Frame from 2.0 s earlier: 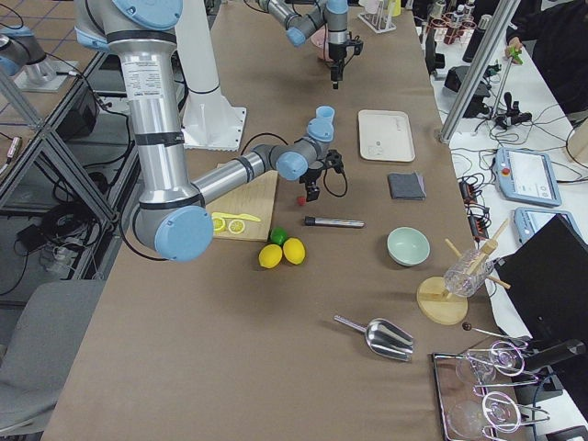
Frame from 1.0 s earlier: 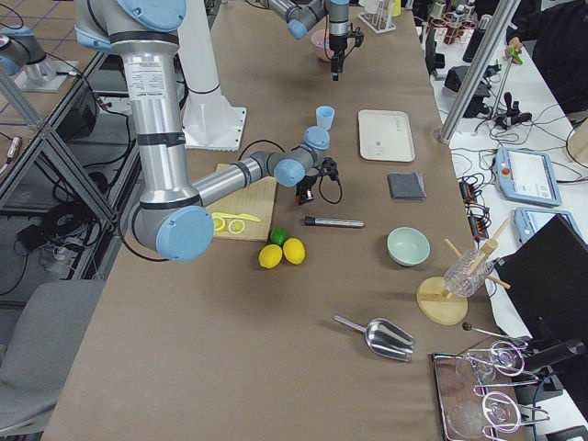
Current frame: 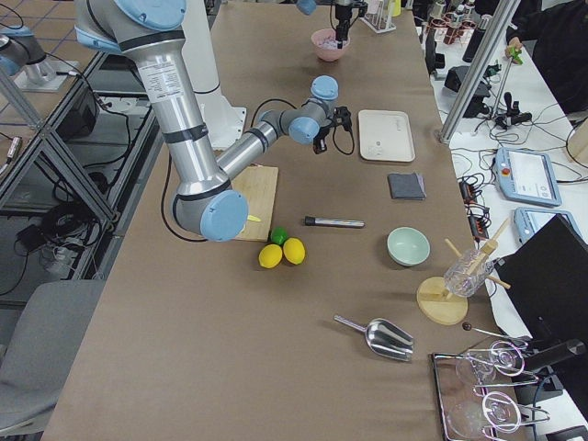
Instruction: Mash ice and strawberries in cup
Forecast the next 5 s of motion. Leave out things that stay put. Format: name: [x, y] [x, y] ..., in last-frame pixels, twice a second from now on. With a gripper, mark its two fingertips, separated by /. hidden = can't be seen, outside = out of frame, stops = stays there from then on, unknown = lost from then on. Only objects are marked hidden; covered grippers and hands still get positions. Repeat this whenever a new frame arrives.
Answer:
red strawberry: [319, 150] [323, 136] [326, 122] [328, 110] [324, 107] hidden hidden hidden hidden hidden hidden
steel muddler with black tip: [334, 222] [334, 222] [334, 222] [334, 222] [334, 222] [334, 222] [334, 222] [334, 222] [334, 222] [334, 220] [338, 209]
robot's left gripper: [343, 41]/[338, 48] [337, 26]/[332, 34] [335, 22]/[329, 29] [336, 23]/[331, 31] [336, 23]/[331, 31] [334, 22]/[329, 30] [333, 15]/[329, 23] [333, 5]/[330, 13] stops
robot's right gripper: [318, 141]/[320, 148] [326, 120]/[328, 127] [329, 110]/[330, 116] [323, 105]/[324, 111] [325, 103]/[325, 110] [327, 99]/[328, 113] [341, 123]/[342, 141] [350, 175]/[351, 195] [352, 206]/[352, 226] [348, 215]/[349, 232] [346, 219]/[347, 233]

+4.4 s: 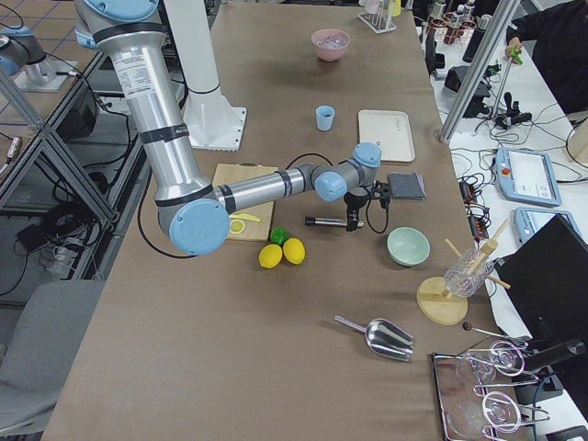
steel muddler with black tip: [334, 222] [337, 212] [340, 201] [341, 183] [337, 142] [332, 101] [331, 84] [333, 89] [334, 94] [336, 94] [339, 90]
robot's right gripper: [349, 214]/[350, 231] [347, 218]/[347, 233] [346, 222]/[347, 228] [355, 177]/[357, 183] [355, 104]/[358, 110] [339, 74]/[342, 80] [338, 74]/[341, 80] [343, 77]/[346, 83] [342, 85]/[344, 90] [340, 91]/[343, 97] [341, 93]/[343, 98]

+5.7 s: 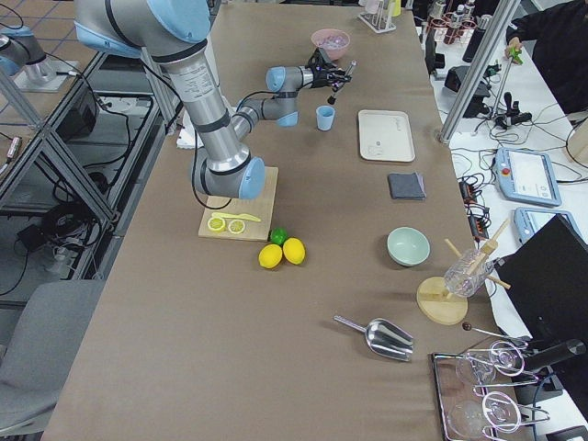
steel muddler with black tip: [342, 84] [341, 86] [340, 89] [343, 98] [356, 125] [361, 156] [349, 195] [339, 222] [332, 233] hidden hidden
robot's right gripper: [348, 75]/[351, 80] [342, 87]/[345, 92] [341, 90]/[344, 94] [356, 75]/[359, 79] [372, 103]/[375, 108] [375, 155]/[376, 161] [365, 202]/[365, 208] [348, 226]/[348, 232] [341, 236]/[342, 243] [342, 231]/[342, 248] [357, 223]/[356, 247]

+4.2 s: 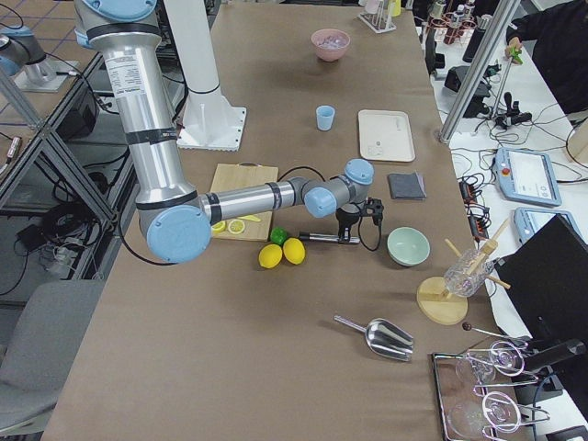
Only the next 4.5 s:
robot's left gripper: outside/[333, 2] outside/[332, 3] outside/[332, 1] outside outside stops
robot's right gripper: [340, 237]/[341, 245] [348, 226]/[348, 247] [359, 230]/[359, 256] [349, 267]/[351, 299] [329, 300]/[336, 335] [318, 294]/[323, 329] [303, 301]/[308, 336] [293, 307]/[298, 342] [291, 310]/[295, 345] [304, 296]/[309, 330]

